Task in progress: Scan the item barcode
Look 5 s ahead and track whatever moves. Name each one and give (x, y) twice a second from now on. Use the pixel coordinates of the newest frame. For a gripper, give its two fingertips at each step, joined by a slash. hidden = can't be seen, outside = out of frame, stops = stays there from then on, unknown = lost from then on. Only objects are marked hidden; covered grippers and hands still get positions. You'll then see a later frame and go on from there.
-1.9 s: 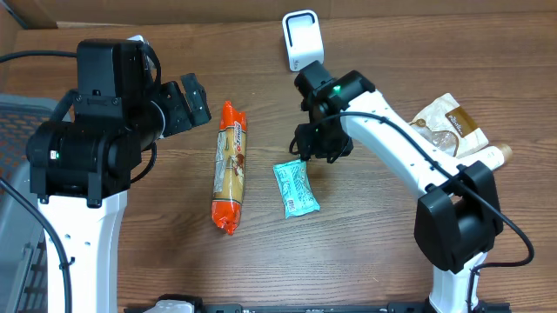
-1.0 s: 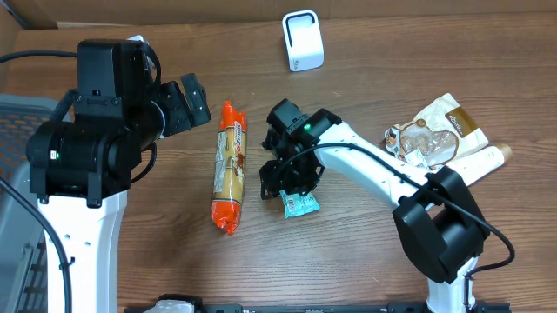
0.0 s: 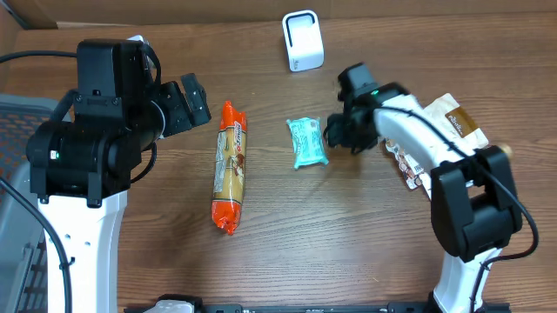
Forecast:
teal wipes packet: (307, 142) (307, 142) (308, 143) (310, 142) (311, 142) (304, 142) (303, 141) (346, 146) (343, 152) (307, 163) (306, 166)
robot's right gripper: (327, 141)/(347, 142) (298, 141)/(321, 139) (293, 145)/(295, 144) (294, 147)/(294, 147) (322, 125)/(337, 122) (312, 148)/(324, 146) (314, 149)/(314, 149) (353, 147)/(353, 147) (351, 157)/(351, 157) (297, 185)/(319, 171) (287, 183)/(312, 169)

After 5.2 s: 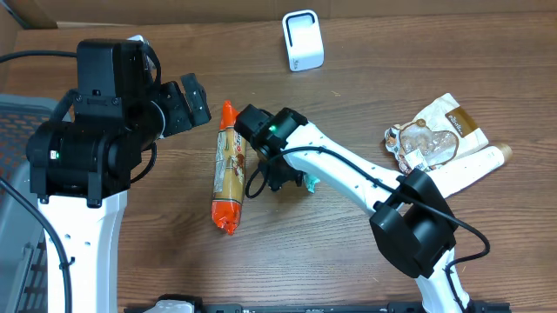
teal wipes packet: (305, 167) (327, 163) (325, 163) (323, 163) (323, 161) (325, 155) (327, 148) (327, 139) (323, 132) (318, 126) (316, 123)
robot's right gripper: (281, 179)/(305, 165) (296, 166)/(323, 154) (329, 155)/(357, 152) (326, 168)/(338, 167) (332, 175)/(333, 175) (335, 134)/(359, 129) (327, 153)/(351, 169) (328, 157)/(348, 171) (329, 144)/(351, 135) (339, 125)/(362, 125) (330, 119)/(353, 118)

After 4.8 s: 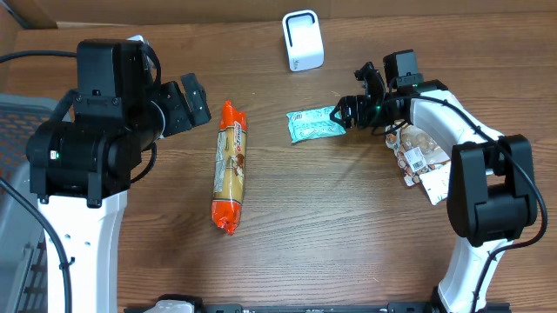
teal wipes packet: (316, 123) (316, 123) (296, 136) (312, 121) (329, 107) (335, 78) (327, 33) (318, 11) (315, 11) hidden hidden
robot's right gripper: (332, 117)/(356, 116) (325, 118)/(343, 116) (311, 132)/(311, 132) (328, 140)/(328, 140) (350, 99)/(350, 99) (362, 96)/(362, 96) (340, 35)/(340, 35) (325, 6)/(325, 6) (314, 12)/(314, 12) (314, 24)/(314, 24) (316, 17)/(316, 17)

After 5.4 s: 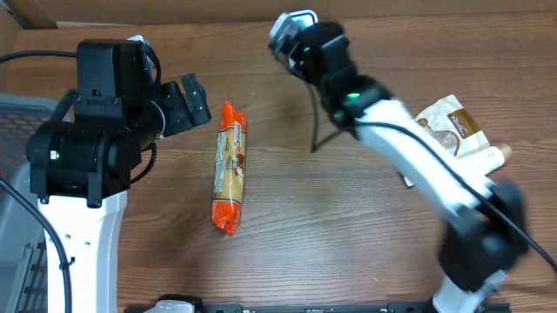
robot's right gripper: (309, 35)/(309, 35) (408, 74)/(408, 74) (466, 114)/(466, 114) (462, 131)/(469, 135) (458, 129)/(476, 139) (370, 109)/(404, 119) (287, 128)/(324, 125) (269, 137)/(306, 133) (255, 139)/(291, 137) (224, 161)/(256, 158) (228, 171)/(254, 169)

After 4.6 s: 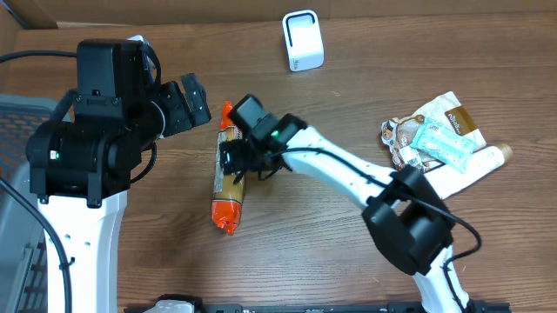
orange-ended spaghetti pack: (229, 168) (228, 168) (241, 169) (262, 170) (274, 170) (274, 170) (275, 171) (275, 176) (272, 182) (269, 188) (268, 189)
robot's right gripper: (223, 167)/(256, 163) (227, 171)/(252, 169) (230, 173)/(234, 172) (259, 174)/(261, 173) (286, 168)/(306, 161) (271, 181)/(288, 171) (281, 173)/(285, 171) (283, 174)/(285, 174) (270, 179)/(272, 179) (285, 160)/(299, 155) (261, 184)/(278, 172)

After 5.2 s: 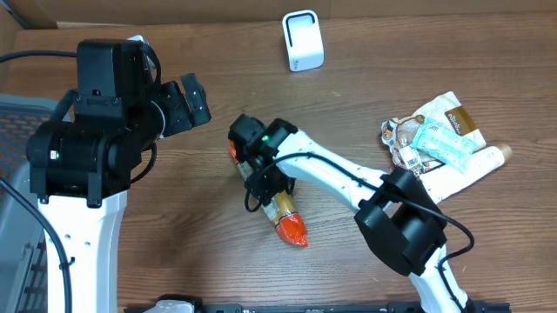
orange-ended spaghetti pack: (268, 189) (266, 189) (269, 178) (278, 185) (286, 185) (290, 183) (292, 180) (297, 168) (301, 151) stops
robot's right gripper: (263, 198)/(282, 180) (268, 192)/(270, 191) (267, 183)/(269, 182) (277, 192)/(286, 188) (310, 160)/(327, 155) (290, 173)/(304, 168) (269, 232)/(290, 223) (317, 193)/(340, 186) (317, 148)/(337, 151) (270, 147)/(303, 165) (272, 158)/(299, 168)

